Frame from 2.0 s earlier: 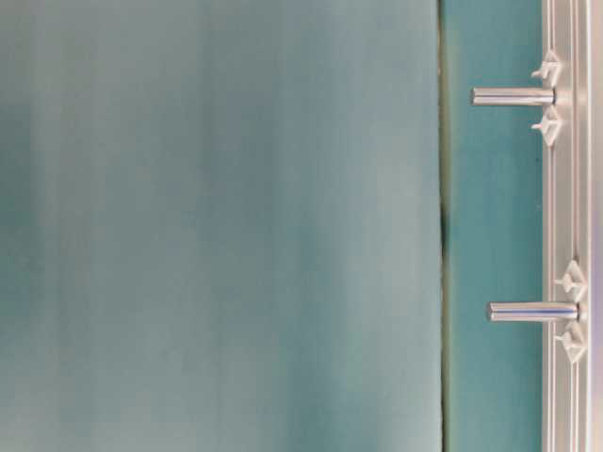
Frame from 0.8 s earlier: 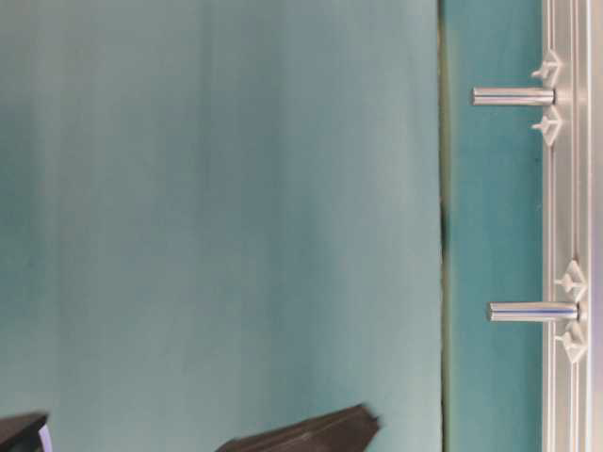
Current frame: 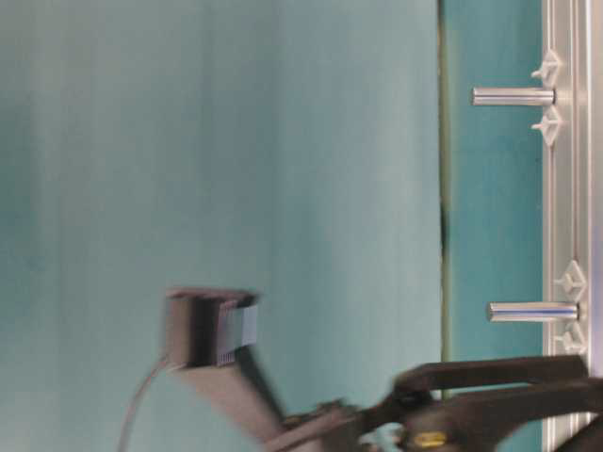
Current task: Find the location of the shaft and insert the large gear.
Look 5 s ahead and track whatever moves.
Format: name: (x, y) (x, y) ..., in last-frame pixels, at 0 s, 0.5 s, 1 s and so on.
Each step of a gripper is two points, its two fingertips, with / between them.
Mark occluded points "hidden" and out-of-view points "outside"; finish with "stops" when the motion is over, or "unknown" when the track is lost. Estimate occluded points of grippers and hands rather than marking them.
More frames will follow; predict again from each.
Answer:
robot's left gripper: (543, 329)/outside outside outside outside outside outside outside outside outside outside outside

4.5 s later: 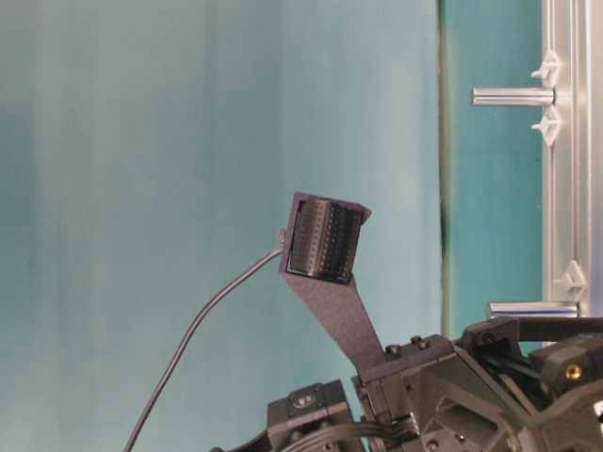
large blue gear: hidden hidden hidden (463, 120) (471, 99) (480, 78) (474, 91) (474, 91) (474, 89) (473, 92) (472, 95)
robot's left gripper: outside outside (475, 177)/(525, 175) (387, 87)/(430, 77) (399, 63)/(446, 51) (394, 59)/(440, 45) (400, 83)/(444, 74) (410, 96)/(453, 89) (426, 111)/(468, 101) (440, 134)/(484, 127) (439, 145)/(483, 140)

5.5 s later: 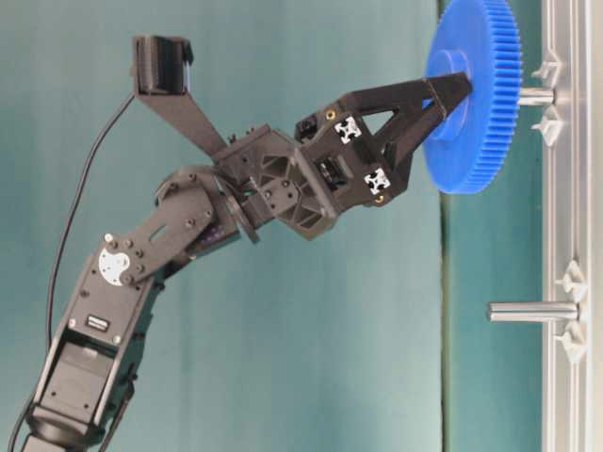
large blue gear: (472, 93) (471, 94) (471, 94) (485, 94) (520, 95) (534, 95) stops
robot's left gripper: (432, 136)/(474, 132) (426, 133)/(467, 128) (417, 118)/(456, 110) (416, 98)/(457, 86) (409, 92)/(448, 79) (415, 86)/(454, 68) (366, 86)/(395, 61) (349, 121)/(370, 94) (302, 160)/(312, 139) (278, 201)/(283, 188) (269, 231)/(271, 224)

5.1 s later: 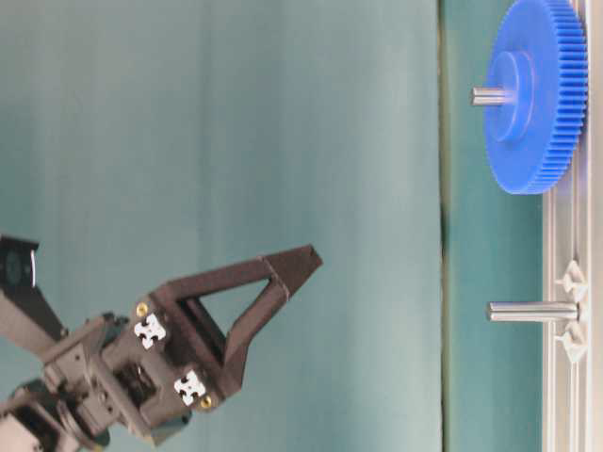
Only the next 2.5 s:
robot's left gripper: (267, 236)/(268, 231) (273, 251)/(276, 251) (260, 265)/(260, 268) (267, 270)/(260, 268) (256, 272)/(244, 272) (259, 274)/(249, 274)

